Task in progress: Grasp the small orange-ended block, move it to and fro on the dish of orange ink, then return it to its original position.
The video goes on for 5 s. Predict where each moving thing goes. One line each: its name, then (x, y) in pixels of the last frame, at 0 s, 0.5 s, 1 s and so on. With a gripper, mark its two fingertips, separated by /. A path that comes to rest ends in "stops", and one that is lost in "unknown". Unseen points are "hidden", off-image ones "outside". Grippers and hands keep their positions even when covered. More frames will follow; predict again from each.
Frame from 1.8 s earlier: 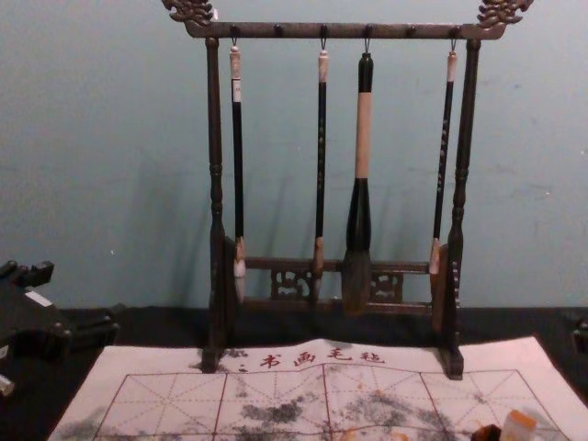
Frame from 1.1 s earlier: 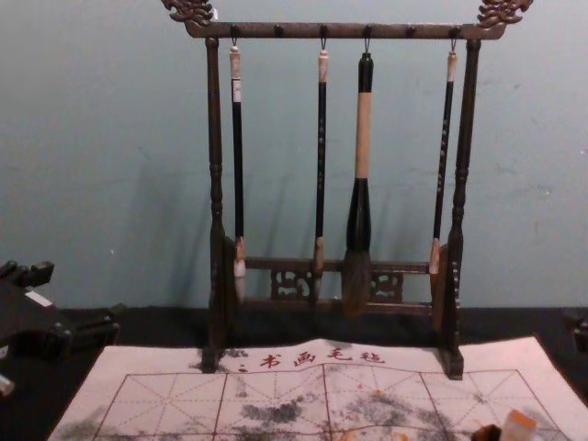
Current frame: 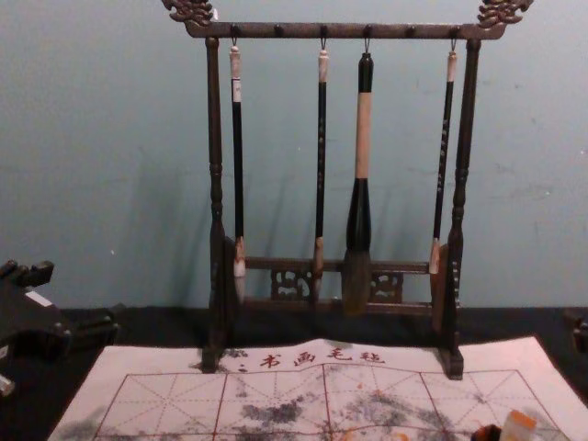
small orange-ended block: (516, 431) (516, 431) (516, 431) (516, 431) (516, 431) (516, 431) (516, 431) (520, 431) (523, 431) (521, 425) (505, 390)
robot's right gripper: (572, 317)/outside (573, 288)/outside (522, 351)/(579, 298) (502, 436)/(553, 374) outside/(544, 395) outside/(546, 394) outside/(540, 397) (512, 431)/(530, 410) (523, 425)/(528, 419) (521, 416)/(526, 410) (521, 362)/(526, 357)

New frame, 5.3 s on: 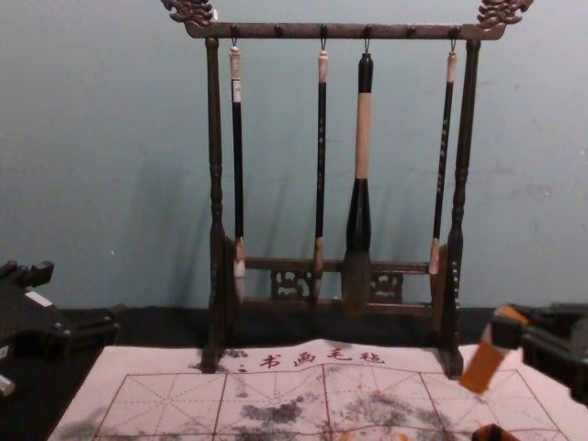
small orange-ended block: (492, 350) (429, 384) (396, 423) hidden hidden hidden hidden hidden (386, 438) hidden hidden
robot's right gripper: (501, 323)/(507, 318) (431, 361)/(436, 354) (392, 418)/(396, 409) outside outside outside outside outside outside outside outside

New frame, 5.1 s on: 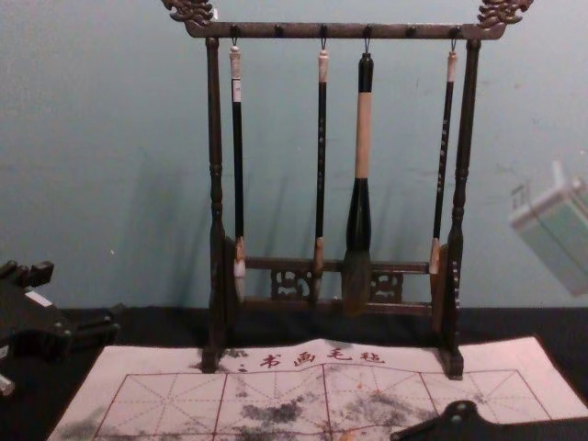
small orange-ended block: hidden hidden (372, 434) (401, 439) hidden (349, 438) hidden hidden hidden hidden (352, 438)
robot's right gripper: outside outside outside/(371, 432) outside outside outside outside/(354, 434) outside outside outside outside

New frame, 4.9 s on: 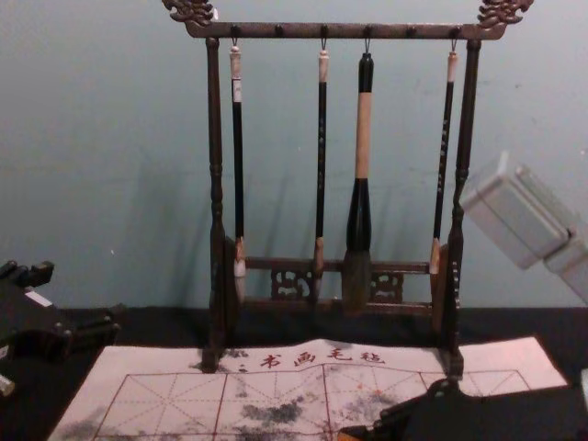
small orange-ended block: (347, 438) (369, 436) (390, 428) (433, 404) (492, 387) (511, 392) (511, 408) (506, 421) (504, 426) stops
robot's right gripper: outside outside/(368, 438) (380, 434)/(384, 425) (436, 375)/(440, 367) (498, 358)/(502, 351) (512, 366)/(516, 359) (509, 387)/(513, 380) (501, 410)/(505, 403) (499, 424)/(503, 417) stops

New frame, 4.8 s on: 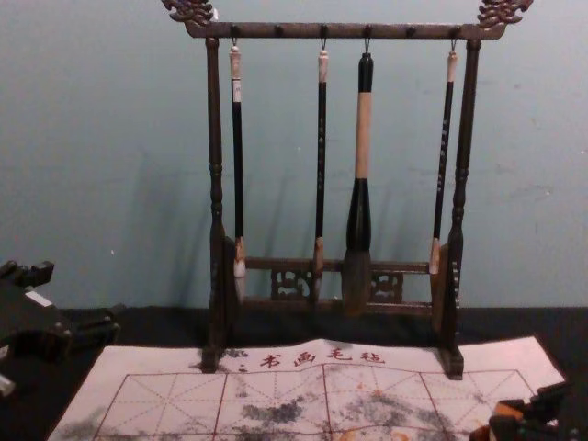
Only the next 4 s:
small orange-ended block: (503, 428) (503, 428) (530, 428) stops
robot's right gripper: (500, 423)/(504, 416) (500, 423)/(504, 415) (487, 437)/(506, 402) outside/(514, 389) (474, 420)/(514, 360) (539, 286)/outside outside outside outside

